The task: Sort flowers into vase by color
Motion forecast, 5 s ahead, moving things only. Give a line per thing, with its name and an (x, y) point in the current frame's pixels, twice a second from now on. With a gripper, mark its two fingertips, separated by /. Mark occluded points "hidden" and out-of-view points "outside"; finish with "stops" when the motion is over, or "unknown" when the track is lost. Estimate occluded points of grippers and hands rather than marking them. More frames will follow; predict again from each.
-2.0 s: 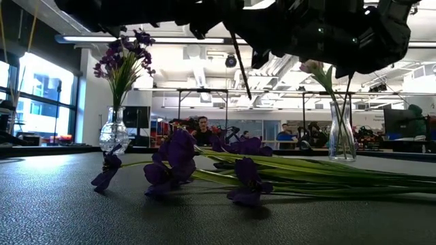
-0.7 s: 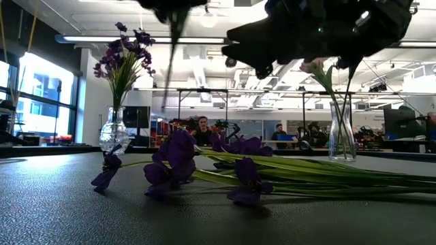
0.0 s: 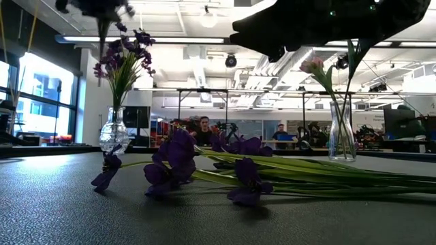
purple flower bunch: (102, 24) (113, 37) (116, 49) (119, 61) (118, 62) (117, 62) (116, 60) (116, 63) (116, 65) (116, 68) (116, 69)
left gripper: (106, 15)/(101, 15) (114, 29)/(110, 30) (118, 44)/(113, 46) (121, 60)/(116, 62) (119, 56)/(115, 59) (122, 51)/(114, 57) (126, 48)/(111, 58) (122, 50)/(106, 58) (122, 47)/(108, 54) (127, 66)/(121, 69) (128, 64)/(121, 67)

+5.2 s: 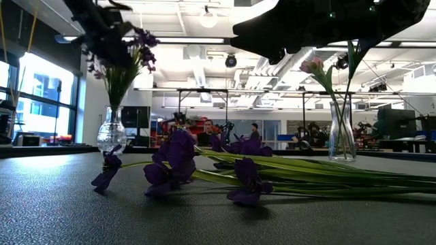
left gripper: (128, 63)/(121, 66) (130, 67)/(124, 70) (131, 65)/(121, 67) (130, 61)/(117, 62) (129, 52)/(118, 53) (127, 43)/(119, 44) (80, 44)/(75, 45) outside outside outside (129, 69)/(125, 73)
right gripper: (232, 28)/(230, 41) (232, 28)/(230, 41) (232, 28)/(230, 41) (239, 29)/(236, 42) (275, 33)/(269, 50) (311, 37)/(302, 57) (357, 54)/(353, 84) (355, 59)/(352, 94) (349, 56)/(345, 90) (342, 62)/(337, 86) (334, 68)/(328, 82)

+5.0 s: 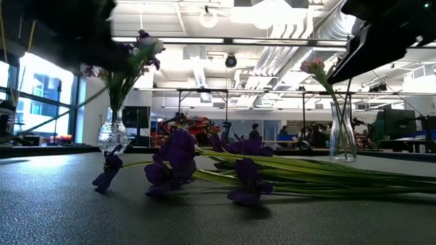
pale blue tulip: (112, 80) (190, 62) (211, 68) (215, 75) (216, 75) hidden (343, 37) (346, 48) (343, 57) (340, 62) (337, 65)
left gripper: (129, 69)/(125, 73) (196, 12)/(193, 13) (218, 5)/(216, 8) (226, 8)/(222, 15) (219, 19)/(214, 32) (185, 69)/(181, 78) (190, 73)/(185, 82) (192, 72)/(187, 82) (193, 71)/(188, 81) (191, 63)/(187, 75) (186, 46)/(183, 58)
right gripper: (334, 68)/(328, 82) (304, 12)/(295, 25) (254, 1)/(252, 8) (220, 0)/(223, 4) (218, 0)/(221, 3) outside outside outside (339, 11)/(341, 18) (338, 18)/(343, 24) outside

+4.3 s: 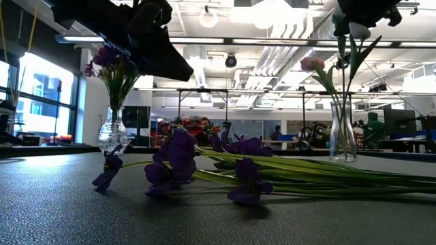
purple flower bunch: (242, 171) (242, 171) (242, 171) (242, 171) (242, 171) (243, 171) (249, 162) (258, 113) (271, 69) (272, 42) (269, 41)
pale blue tulip: (341, 61) (338, 64) (335, 67) stops
left gripper: (193, 70)/(188, 81) (188, 53)/(185, 65) (183, 36)/(181, 49) (168, 13)/(166, 18) outside (156, 6)/(157, 16) (164, 17)/(166, 25) (158, 7)/(161, 16) outside outside outside
right gripper: (338, 18)/(343, 24) outside outside outside (338, 66)/(370, 93) (391, 153)/(408, 157) (412, 171)/(422, 179) (353, 134)/(360, 139) (299, 66)/(303, 71) (263, 4)/(265, 10) (261, 0)/(263, 5)

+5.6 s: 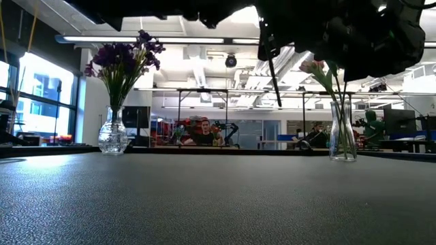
purple flower bunch: (268, 48) (265, 52) (264, 53) (264, 53) (262, 53) (221, 24) (177, 26) (134, 29) (110, 33) (117, 40) (119, 49)
left gripper: outside outside outside outside (245, 0)/(240, 2) (223, 0)/(218, 1) (178, 15)/(173, 16) (133, 30)/(128, 31) (110, 44)/(105, 45) (118, 55)/(113, 57) (120, 67)/(115, 70)
right gripper: (255, 0)/(258, 5) (247, 0)/(249, 6) (243, 0)/(246, 7) (243, 0)/(245, 7) (242, 1)/(245, 10) (253, 13)/(241, 27) (252, 19)/(242, 34) (251, 25)/(243, 41) (250, 29)/(244, 45) stops

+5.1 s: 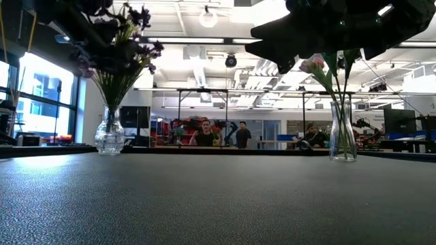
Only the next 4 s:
purple flower bunch: (119, 52) (121, 57) (122, 59) (122, 59) (121, 61) (120, 67) stops
left gripper: (119, 69)/(114, 72) (119, 78)/(115, 80) (122, 75)/(116, 77) (125, 63)/(112, 68) (126, 57)/(109, 64) (127, 63)/(118, 66) (127, 64)/(121, 67) (125, 49)/(111, 54) (127, 14)/(117, 20)

